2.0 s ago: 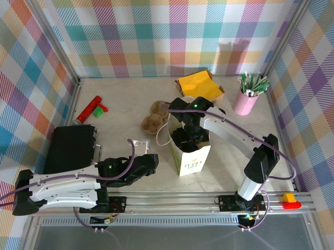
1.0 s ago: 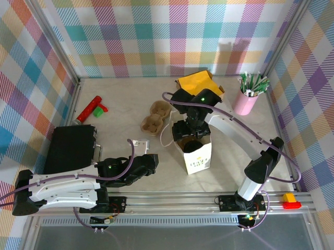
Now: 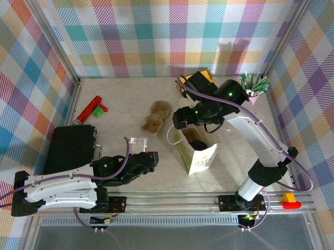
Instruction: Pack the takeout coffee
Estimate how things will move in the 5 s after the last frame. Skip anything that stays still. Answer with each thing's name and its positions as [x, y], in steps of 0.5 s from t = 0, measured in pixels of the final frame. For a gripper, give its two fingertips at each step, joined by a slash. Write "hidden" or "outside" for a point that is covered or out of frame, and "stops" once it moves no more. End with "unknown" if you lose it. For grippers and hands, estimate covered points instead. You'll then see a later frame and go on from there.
white paper bag: [197, 139] [197, 139] [197, 139] [197, 139] [195, 139] [191, 139] stops
coffee cup with black lid: [198, 147] [198, 147] [198, 147] [198, 147] [194, 147] [188, 148] stops
robot's left gripper: [149, 152]/[156, 153] [149, 140]/[162, 141] [153, 127]/[167, 127] [172, 125]/[183, 125] [174, 126]/[177, 125] [172, 119]/[174, 119] [171, 115]/[179, 115] [151, 107]/[159, 108] [146, 110]/[154, 112] [147, 111]/[155, 112] [148, 113]/[156, 114]
robot's right gripper: [179, 124]/[197, 120] [191, 106]/[211, 105] [220, 93]/[241, 96] [236, 96]/[257, 102] [236, 97]/[256, 103] [234, 95]/[253, 101] [236, 83]/[252, 89] [241, 79]/[253, 83] [240, 87]/[250, 89] [240, 88]/[249, 90] [244, 88]/[249, 89]

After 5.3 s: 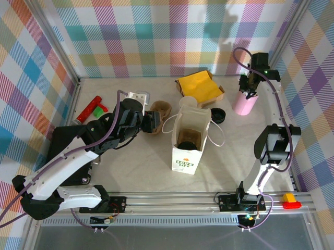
white wrapped straw: [247, 91] [234, 86] [221, 81] [201, 98] [196, 119] [194, 136] [192, 143] stops
robot's left gripper: [149, 113]/[157, 114] [149, 113]/[156, 114] [145, 114]/[152, 114] [146, 114]/[153, 114] [147, 115]/[154, 116] [148, 116]/[155, 116] [154, 118]/[160, 118] [146, 117]/[153, 117] [141, 120]/[147, 120] [136, 122]/[142, 121] [137, 122]/[143, 122]
robot's right gripper: [246, 87]/[249, 88] [255, 75]/[255, 75] [247, 65]/[247, 65] [217, 88]/[217, 88] [209, 108]/[209, 108] [197, 97]/[205, 96] [207, 75]/[218, 76] [200, 80]/[213, 80] [198, 86]/[209, 86] [197, 94]/[208, 94] [200, 94]/[205, 94]

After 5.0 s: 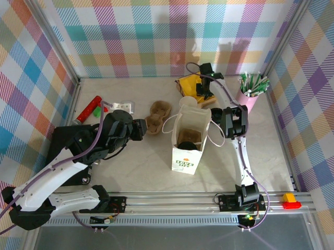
yellow napkin: [198, 87] [198, 74] [197, 54] [191, 72] [181, 107] [182, 126] [185, 129] [185, 131] [187, 133] [186, 133] [187, 136]
robot's left gripper: [137, 122]/[143, 122] [139, 122]/[145, 121] [139, 122]/[147, 122] [148, 122]/[157, 123] [156, 124]/[165, 125] [156, 126]/[164, 127] [156, 126]/[164, 127] [155, 127]/[163, 127] [154, 128]/[162, 128] stops
robot's right gripper: [200, 94]/[205, 94] [204, 78]/[205, 78] [205, 61]/[205, 61] [196, 74]/[197, 75] [182, 115]/[183, 115] [190, 132]/[191, 132] [191, 135]/[192, 135] [193, 139]/[194, 139] [188, 137]/[195, 137] [189, 125]/[198, 126] [178, 141]/[185, 142]

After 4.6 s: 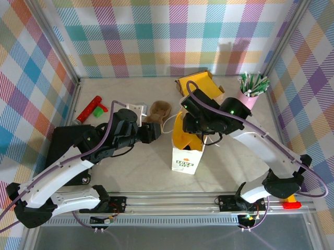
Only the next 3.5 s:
robot's left gripper: [152, 126]/[160, 127] [152, 126]/[160, 127] [151, 126]/[159, 126] [123, 108]/[137, 107] [85, 116]/[106, 109] [77, 138]/[96, 128] [88, 137]/[107, 130] [101, 129]/[119, 125]
robot's right gripper: [187, 125]/[195, 126] [178, 142]/[184, 142] [180, 135]/[187, 135] [212, 100]/[225, 102] [246, 112]/[266, 121] [234, 128]/[252, 134] [225, 123]/[242, 125] [221, 121]/[237, 122]

